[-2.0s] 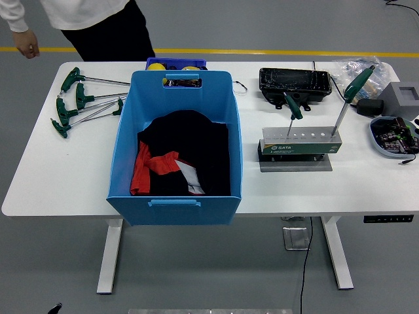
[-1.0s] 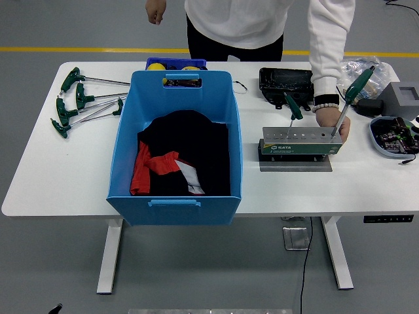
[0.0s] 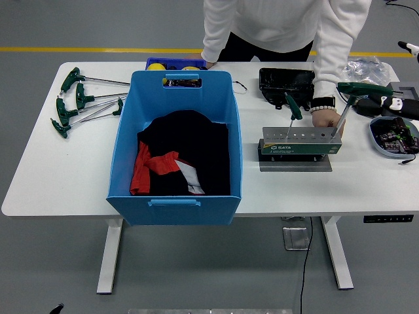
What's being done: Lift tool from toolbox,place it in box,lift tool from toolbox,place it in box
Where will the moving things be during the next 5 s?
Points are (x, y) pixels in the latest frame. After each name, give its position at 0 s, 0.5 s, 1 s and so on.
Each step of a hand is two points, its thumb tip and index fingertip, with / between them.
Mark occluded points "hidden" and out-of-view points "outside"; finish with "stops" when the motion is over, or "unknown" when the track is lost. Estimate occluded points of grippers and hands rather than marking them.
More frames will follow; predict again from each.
large green T-handle hex key: (354, 107) (354, 107) (354, 107) (354, 107) (354, 107) (354, 107) (355, 108) (352, 107) (351, 103) (351, 95) (351, 79)
right robot hand: (369, 97)/(399, 44) (341, 98)/(358, 49) (327, 101)/(338, 62) (326, 105)/(339, 77) (329, 108)/(347, 81) (331, 109)/(353, 81) (331, 106)/(356, 82) (332, 104)/(357, 80) (331, 98)/(357, 75) (335, 88)/(359, 66) (339, 66)/(362, 47)
left robot hand: (67, 313)/(62, 305) (67, 313)/(62, 305) (66, 313)/(61, 304) (66, 313)/(62, 301) (67, 313)/(63, 300) (68, 313)/(64, 298) (69, 313)/(65, 297) (69, 313)/(65, 295) (69, 313)/(65, 296) (67, 313)/(63, 299) (66, 313)/(61, 303)

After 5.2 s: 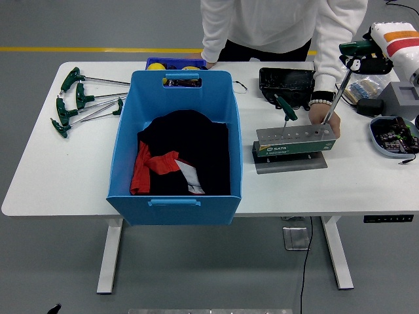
large green T-handle hex key: (351, 72) (332, 26) (252, 63) (199, 117) (200, 140) (184, 142) (173, 152) stops
right robot hand: (341, 58)/(363, 39) (328, 17)/(330, 7) (246, 61)/(247, 38) (190, 118)/(194, 89) (194, 143)/(187, 114) (191, 138)/(172, 95) (212, 129)/(201, 85) (251, 120)/(252, 80) (264, 130)/(270, 101) (268, 139)/(276, 112) (272, 146)/(280, 117)
left robot hand: (65, 313)/(60, 305) (63, 313)/(57, 305) (63, 313)/(58, 304) (64, 313)/(58, 301) (63, 313)/(58, 298) stops
human hand on the right: (313, 128)/(329, 139) (304, 117)/(312, 126) (280, 121)/(290, 127) (264, 127)/(277, 131) stops

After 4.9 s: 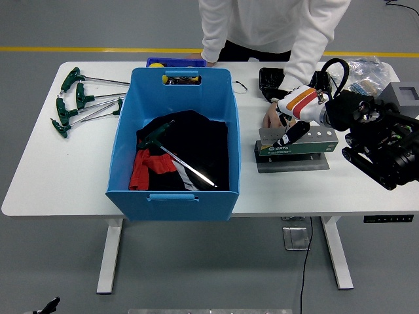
small green T-handle hex key: (286, 120) (287, 120) (294, 122) (294, 118) (292, 110) (291, 93) (263, 73) (215, 75) (201, 126) (207, 157) (206, 158)
metal SATA tool rack: (296, 149) (296, 149) (304, 150) stops
right robot hand: (272, 147)/(280, 118) (275, 145)/(282, 114) (282, 145)/(289, 116) (278, 136)/(287, 109) (276, 115)/(286, 94) (274, 99)/(282, 74) (242, 80)/(250, 52) (189, 83)/(195, 52) (176, 119)/(164, 79) (199, 128)/(173, 78) (242, 128)/(227, 80)
human hand on the left: (205, 68)/(184, 60) (205, 68)/(184, 60) (192, 44)/(190, 48) (198, 20)/(194, 23) (198, 15)/(195, 19) (199, 13)/(195, 17) (198, 11)/(195, 15) outside outside outside outside
human hand on the right: (264, 128)/(274, 132) (266, 128)/(275, 132) (275, 127)/(284, 132) (285, 125)/(294, 132) (285, 125)/(295, 132) (284, 125)/(293, 131) (271, 98)/(278, 104) (209, 38)/(215, 43) (145, 8)/(152, 12) outside outside

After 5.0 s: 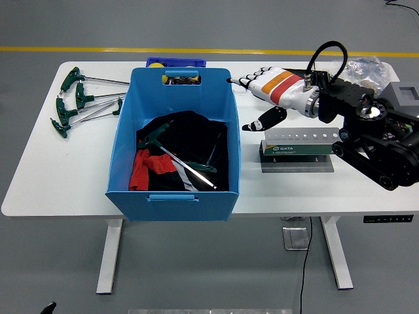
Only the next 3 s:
right robot hand: (242, 128)/(227, 80) (305, 105)/(323, 67) (378, 119)/(383, 113) (407, 130)/(393, 143) (393, 120)/(382, 128) (386, 119)/(375, 121) (391, 118)/(379, 120)

